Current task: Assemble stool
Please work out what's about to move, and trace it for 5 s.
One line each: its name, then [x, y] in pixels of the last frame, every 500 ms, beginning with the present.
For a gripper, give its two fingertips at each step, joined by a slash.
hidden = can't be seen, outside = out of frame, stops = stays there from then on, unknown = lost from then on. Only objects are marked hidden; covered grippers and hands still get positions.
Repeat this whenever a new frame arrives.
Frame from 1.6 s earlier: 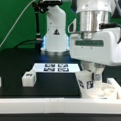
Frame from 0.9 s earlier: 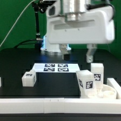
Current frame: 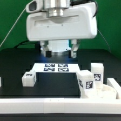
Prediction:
white tagged stool leg: [29, 78] [29, 78] [29, 78] [29, 78] [29, 78] [29, 78] [29, 78] [29, 78] [29, 78] [34, 70] [40, 60]
gripper: [52, 57]/[71, 57] [32, 60]/[53, 61] [24, 68]/[46, 69] [18, 70]/[39, 70] [14, 74]/[35, 73] [18, 77]/[37, 77] [18, 78]/[38, 79] [18, 79]/[37, 79] [21, 80]/[33, 81] [26, 74]/[37, 74] [32, 65]/[43, 66]

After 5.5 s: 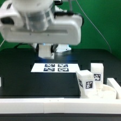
white tagged stool leg: [46, 50] [52, 49] [66, 44] [90, 42] [102, 46] [115, 50] [111, 57] [112, 62] [115, 64] [114, 69] [111, 72]
gripper: [39, 53]/[50, 53] [41, 48]/[54, 49] [62, 33]/[76, 32] [79, 31]/[93, 30] [91, 36]/[106, 35] [110, 40]/outside [107, 47]/outside [105, 49]/[119, 49] [110, 53]/outside [108, 58]/outside [104, 61]/[117, 61]

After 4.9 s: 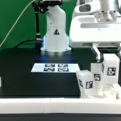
white tagged stool leg: [110, 71] [111, 74] [112, 77] [111, 79] [110, 80] stops
gripper: [104, 60]/[117, 60] [105, 64]/[118, 64] [106, 66]/[118, 66] [105, 69]/[117, 69] [105, 70]/[117, 70] [100, 68]/outside [99, 54]/outside [95, 55]/outside [92, 54]/[118, 52] [88, 54]/[113, 54] [95, 60]/[120, 63]

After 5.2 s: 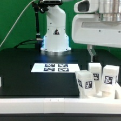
white tagged stool leg: [110, 81] [110, 81] [110, 81] [110, 81] [113, 82] stops
white tagged stool leg: [95, 77] [95, 77] [95, 77] [95, 77] [99, 77] [99, 77] [99, 77] stops
gripper: [97, 62]/outside [97, 68]/outside [98, 69]/outside [103, 70]/[116, 72] [105, 71]/[114, 73] [108, 70]/[112, 73] [108, 70]/[112, 74] [106, 68]/outside [109, 69]/outside [111, 70]/outside [109, 72]/outside

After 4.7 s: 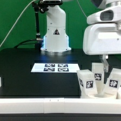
white tagged stool leg: [113, 83] [113, 83] [113, 83] [112, 83] [111, 84] [110, 85] [107, 84] [105, 84] [103, 83] [101, 83] [100, 82]
white tagged stool leg: [87, 83] [87, 83] [87, 83] [87, 83] [86, 83] [86, 82] [85, 82] [85, 81] [85, 79] [85, 78] [84, 78]
white tagged stool leg: [98, 77] [98, 77] [98, 77] [99, 77] [100, 77] [102, 78] [103, 78] [104, 78] [107, 78] [110, 77] [110, 77]
gripper: [111, 71]/outside [108, 73]/outside [106, 76]/[115, 73] [106, 76]/[113, 74] [103, 76]/[115, 76] [102, 76]/[116, 77] [105, 75]/[116, 77] [106, 75]/[113, 77] [110, 75]/[111, 76] [112, 76]/[107, 78] [112, 75]/[104, 78]

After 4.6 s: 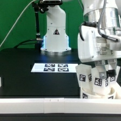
white tagged stool leg: [101, 82] [100, 82] [100, 82] [99, 82] [99, 82] [99, 82] [99, 82] [99, 82] [100, 82] [102, 83] [105, 84]
white tagged stool leg: [110, 77] [110, 77] [110, 77] [110, 77] [110, 77] [110, 77] [110, 77] [110, 77] [110, 78] [108, 78] [107, 77]
gripper: [111, 76]/[105, 78] [112, 72]/[105, 74] [114, 61]/[113, 61] [98, 63]/[116, 62] [92, 63]/[116, 62] [87, 66]/[111, 62] [90, 71]/[109, 67] [87, 76]/[106, 73] [96, 77]/[106, 75] [94, 77]/[106, 77] [98, 77]/[111, 78]

